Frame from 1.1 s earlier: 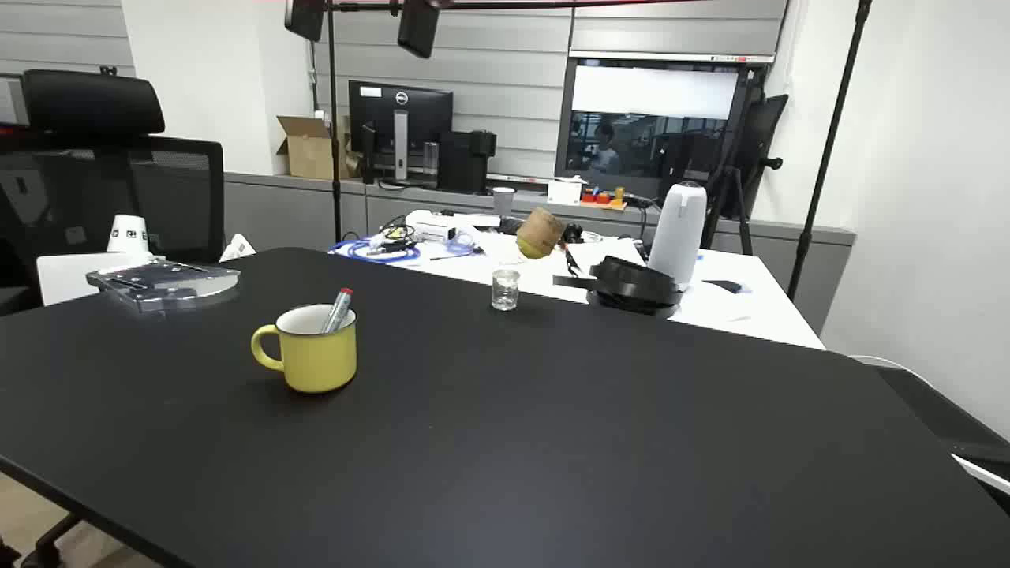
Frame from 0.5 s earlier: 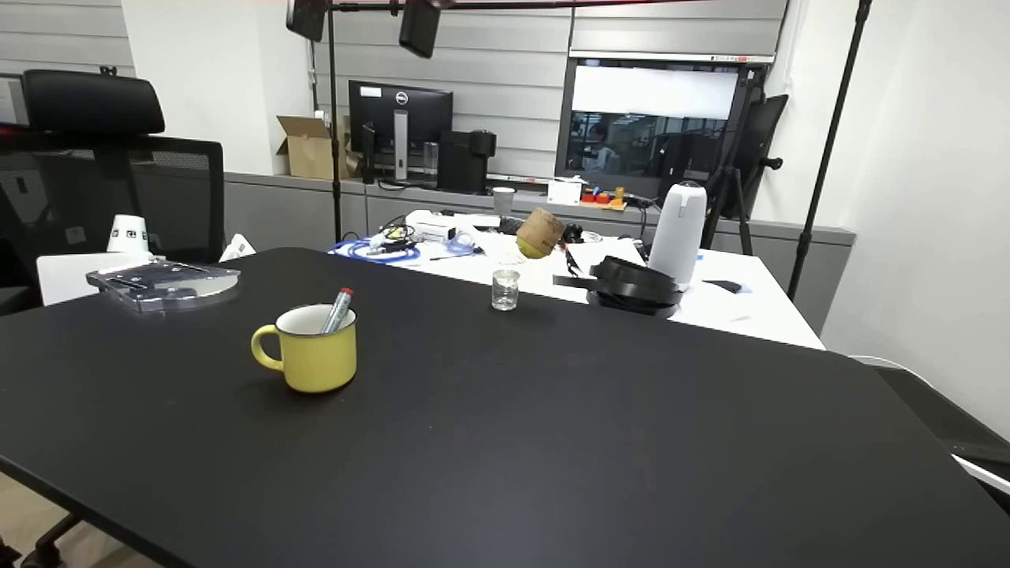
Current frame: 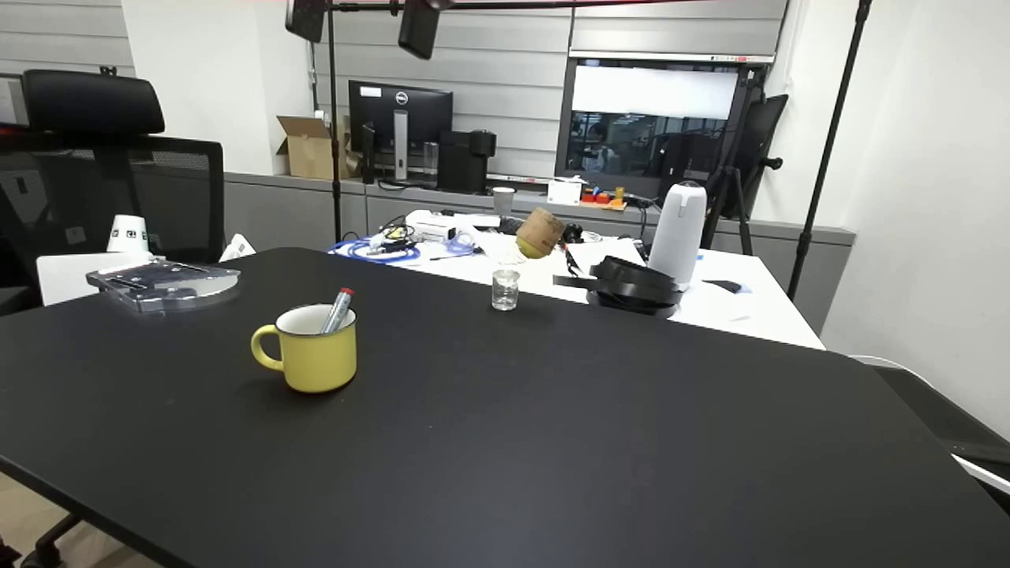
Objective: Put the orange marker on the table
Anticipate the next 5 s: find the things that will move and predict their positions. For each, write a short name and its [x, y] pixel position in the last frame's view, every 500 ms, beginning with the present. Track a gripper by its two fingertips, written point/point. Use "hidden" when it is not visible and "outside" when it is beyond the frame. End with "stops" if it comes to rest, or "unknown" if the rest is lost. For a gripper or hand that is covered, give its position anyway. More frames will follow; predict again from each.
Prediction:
orange-capped marker: [325, 334] [325, 334] [325, 334] [325, 334] [325, 334] [325, 334] [325, 334] [325, 334] [330, 329] [342, 310] [366, 284]
gripper: [415, 51]/[312, 37] [398, 134]/[307, 121] [376, 208]/[301, 197] [345, 267]/[281, 249] [338, 284]/[277, 266] [361, 291]/[305, 275] [367, 295]/[314, 283] [360, 295]/[335, 290] [361, 294]/[349, 292] [375, 277]/[364, 274] [402, 238]/[391, 235]

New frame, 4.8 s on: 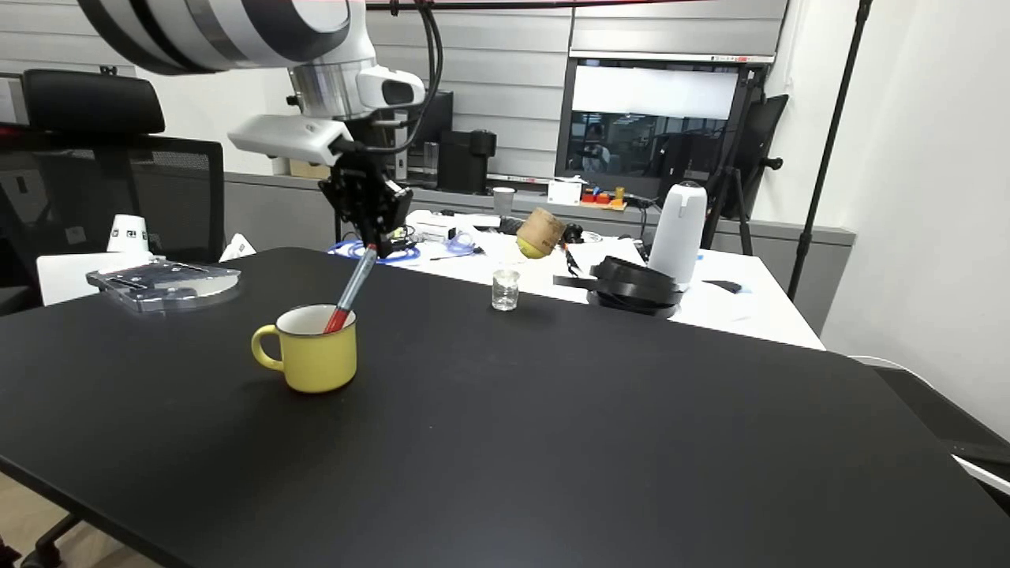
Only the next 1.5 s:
orange-capped marker: [349, 292] [391, 276] [405, 323] [398, 368]
gripper: [386, 253]/[376, 250] [431, 238]/[420, 234] [447, 288]/[438, 283] [444, 336]/[433, 330]

